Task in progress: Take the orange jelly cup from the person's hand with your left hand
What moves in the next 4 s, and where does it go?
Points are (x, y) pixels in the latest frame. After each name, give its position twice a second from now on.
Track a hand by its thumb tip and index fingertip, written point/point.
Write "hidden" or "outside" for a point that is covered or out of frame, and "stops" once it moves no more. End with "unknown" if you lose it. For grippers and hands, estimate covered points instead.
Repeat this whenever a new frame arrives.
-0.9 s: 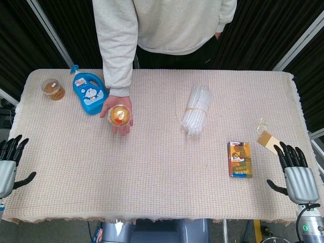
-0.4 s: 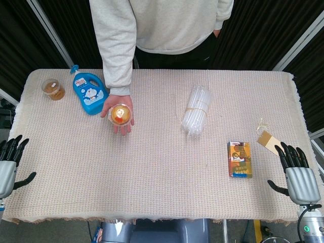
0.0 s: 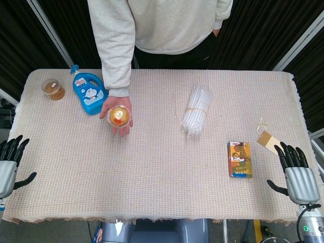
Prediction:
orange jelly cup: (119, 116) (119, 117) (116, 119) (113, 120) (113, 118) (108, 118) (86, 137) (80, 159) (89, 165)
left robot hand: (36, 173)/(29, 139) (41, 171)/(36, 137) (66, 150)/(69, 118) (99, 136)/(106, 107) (111, 129)/(117, 105) (108, 129)/(112, 107) (85, 147)/(91, 126) (78, 169)/(85, 148) (83, 175)/(92, 147)
person's hand: (100, 118)/(114, 135) (101, 120)/(115, 136) (97, 120)/(111, 137) (95, 121)/(107, 138) (95, 121)/(106, 139) (95, 121)/(107, 140) (95, 121)/(108, 140) stops

